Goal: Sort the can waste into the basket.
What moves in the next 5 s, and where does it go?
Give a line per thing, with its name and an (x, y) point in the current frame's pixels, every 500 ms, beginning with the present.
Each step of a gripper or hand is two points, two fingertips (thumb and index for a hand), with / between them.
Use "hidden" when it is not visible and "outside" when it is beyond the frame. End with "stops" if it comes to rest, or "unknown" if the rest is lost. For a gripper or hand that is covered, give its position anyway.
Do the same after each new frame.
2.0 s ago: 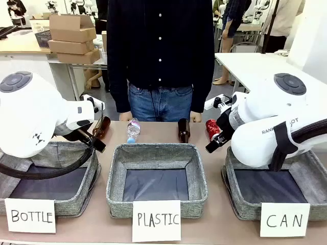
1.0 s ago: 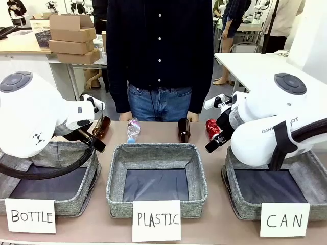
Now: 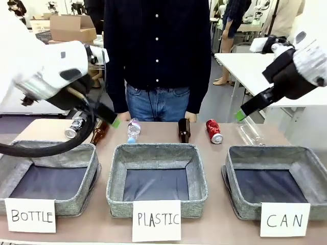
brown glass bottle: (184, 131) (184, 131) (176, 108) (163, 68) (150, 29) (155, 19) (160, 9) (115, 63) (58, 133) (52, 159) (59, 176)
hand on the left: (129, 123)/(125, 129) (128, 123)/(124, 129) (128, 123)/(124, 129) (128, 123)/(124, 129) (128, 124)/(124, 129) (141, 69)/(145, 71) (153, 15)/(166, 13) (113, 60)/(115, 60) (61, 131)/(47, 132) (77, 137)/(65, 140) (111, 126)/(105, 132)
hand on the right: (186, 122)/(190, 127) (186, 122)/(189, 127) (179, 100)/(180, 107) (169, 64)/(165, 73) (158, 28)/(151, 40) (162, 17)/(155, 23) (166, 5)/(159, 6) (175, 50)/(171, 52) (185, 109)/(187, 113) (185, 121)/(187, 125) (182, 121)/(185, 125)
robot's left gripper: (115, 123)/(93, 112) (77, 81)/(73, 97) (59, 75)/(63, 100) (52, 71)/(58, 97) (53, 71)/(58, 96) (75, 81)/(69, 102) (58, 78)/(59, 103) outside outside outside outside
robot's right gripper: (257, 107)/(238, 116) (261, 116)/(257, 100) (272, 107)/(278, 79) (266, 111)/(270, 83) stops

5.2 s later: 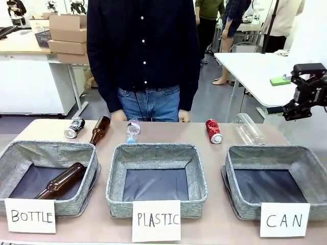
small plastic bottle with blue cap: (133, 131) (133, 131) (133, 131) (133, 131) (139, 108) (153, 52) (155, 8) (153, 105) (151, 175) (151, 179) (153, 179)
hand on the left: (125, 122)/(121, 128) (119, 124)/(115, 129) (122, 124)/(118, 129) (133, 116)/(128, 121) (143, 86)/(142, 93) (145, 41)/(155, 53) (145, 1)/(154, 2) (156, 96)/(147, 108) (159, 132)/(142, 146) (149, 100)/(140, 107) (124, 123)/(120, 129)
hand on the right: (180, 121)/(183, 126) (180, 121)/(183, 126) (180, 121)/(183, 126) (183, 122)/(186, 126) (185, 122)/(188, 127) (185, 122)/(188, 128) (185, 122)/(188, 128) (187, 122)/(190, 126) (187, 121)/(190, 125) (185, 121)/(188, 125) (178, 121)/(181, 126)
robot's left gripper: outside outside outside (50, 89)/(44, 97) (67, 105)/(55, 106) (68, 110)/(54, 111) (72, 127)/(56, 126) (82, 130)/(68, 129) (81, 130)/(70, 130) (80, 132)/(74, 131) (80, 130)/(74, 130)

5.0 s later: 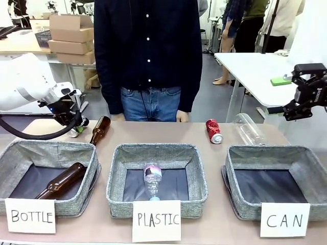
black soda can: (78, 127) (77, 116) (52, 122) (46, 131) (101, 124) (207, 134) (271, 138) (270, 140) (274, 162) (288, 190) (289, 189)
large clear plastic bottle: (250, 131) (250, 131) (250, 131) (250, 131) (250, 131) hidden hidden (159, 11) (159, 8) (160, 9) (161, 10)
hand on the left: (124, 123)/(120, 129) (121, 124)/(117, 129) (121, 124)/(117, 129) (125, 123)/(120, 129) (132, 123)/(128, 129) outside outside outside outside outside (130, 124)/(126, 129)
hand on the right: (178, 121)/(181, 126) (177, 121)/(180, 125) (178, 121)/(181, 126) (190, 115)/(194, 119) (214, 99)/(220, 104) (216, 90)/(223, 96) (191, 55)/(200, 59) (152, 8)/(163, 11) (153, 6)/(162, 9) stops
robot's left gripper: (80, 130)/(74, 130) (80, 123)/(75, 124) (52, 118)/(52, 120) (40, 134)/(42, 134) (102, 136)/(104, 133) (241, 127)/(239, 121) (269, 151)/(268, 145) (268, 152)/(266, 142) (265, 155)/(263, 141) (260, 148)/(254, 134) (207, 100)/(195, 102)
robot's right gripper: (268, 111)/(272, 83) (268, 111)/(272, 83) (268, 111)/(272, 83) (268, 111)/(271, 84) (287, 108)/(290, 82) outside outside outside outside outside outside

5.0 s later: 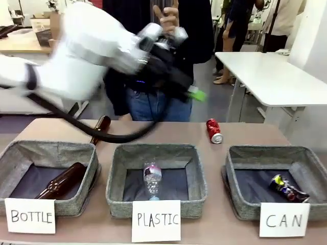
brown glass bottle: (100, 130) (100, 130) (100, 130) (100, 130) (100, 130) (100, 130) (100, 130) (100, 131) (136, 51) (150, 7) (103, 64)
small plastic bottle with blue cap: (153, 179) (153, 179) (153, 179) (142, 179) (135, 179) stops
large clear plastic bottle: (161, 10) (160, 12) (152, 134) (157, 162) (160, 180) stops
hand on the left: (130, 124)/(126, 129) (129, 124)/(125, 129) (126, 123)/(122, 129) (123, 123)/(119, 129) (120, 123)/(116, 129) (119, 124)/(115, 129) (121, 115)/(118, 119) (113, 126)/(98, 126) (134, 51)/(133, 58) (142, 4)/(152, 12) (106, 66)/(97, 66)
hand on the right: (155, 6)/(165, 9) (153, 11)/(163, 13) (160, 121)/(180, 140) (170, 110)/(182, 122) (180, 111)/(184, 117) (182, 120)/(185, 125) (180, 122)/(183, 127) (183, 122)/(186, 127) stops
robot's left gripper: (207, 100)/(195, 102) (71, 55)/(70, 76) (21, 59)/(32, 87) (31, 55)/(38, 81) stops
robot's right gripper: outside (282, 99)/(291, 69) (261, 93)/(269, 60) (264, 93)/(273, 60) (264, 93)/(273, 60) (251, 96)/(251, 68) (227, 114)/(211, 107) (223, 123)/(206, 120) (229, 126)/(211, 127) (221, 127)/(204, 128) (222, 130)/(205, 131)

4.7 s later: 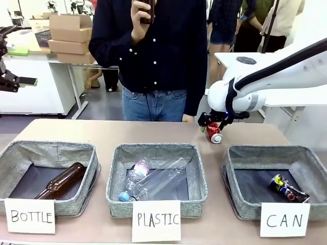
black soda can: (289, 189) (289, 189) (289, 189) (290, 190) (291, 193) (293, 195) (294, 197) (296, 200) stops
red soda can: (214, 131) (215, 132) (214, 132) (216, 133) (221, 136) (226, 139) (231, 142) (237, 145) (236, 144) (249, 136) (280, 143)
brown glass bottle: (147, 4) (73, 105) (53, 151) (40, 179) stops
grey basket labelled CAN: (278, 183) (278, 183) (278, 183) (279, 184) (281, 187) (284, 191) (286, 194) (288, 198) stops
hand on the left: (139, 0)/(150, 6) (84, 111)/(61, 106) (60, 143)/(37, 144) (52, 159)/(31, 163) (70, 151)/(52, 156) (87, 143)/(73, 148) (104, 135)/(94, 140) (121, 127)/(115, 133) (127, 124)/(123, 130) stops
robot's right gripper: (221, 129)/(204, 129) (217, 133)/(210, 133) (215, 135)/(213, 136) (219, 135)/(210, 135) (227, 133)/(218, 136) (239, 144)/(231, 148) (239, 144)/(231, 148) (239, 144)/(231, 148) (243, 148)/(235, 153) (248, 140)/(241, 145) (310, 156)/(309, 167)

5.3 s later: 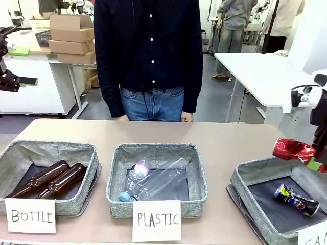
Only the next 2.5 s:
black soda can: (296, 201) (296, 201) (310, 201) stops
red soda can: (302, 155) (284, 179) (275, 197) stops
robot's right gripper: (313, 156)/(313, 167) (308, 153)/(307, 167) (309, 147)/(307, 168) (303, 152)/(295, 164) (295, 149)/(283, 133) (271, 93)/(277, 60)

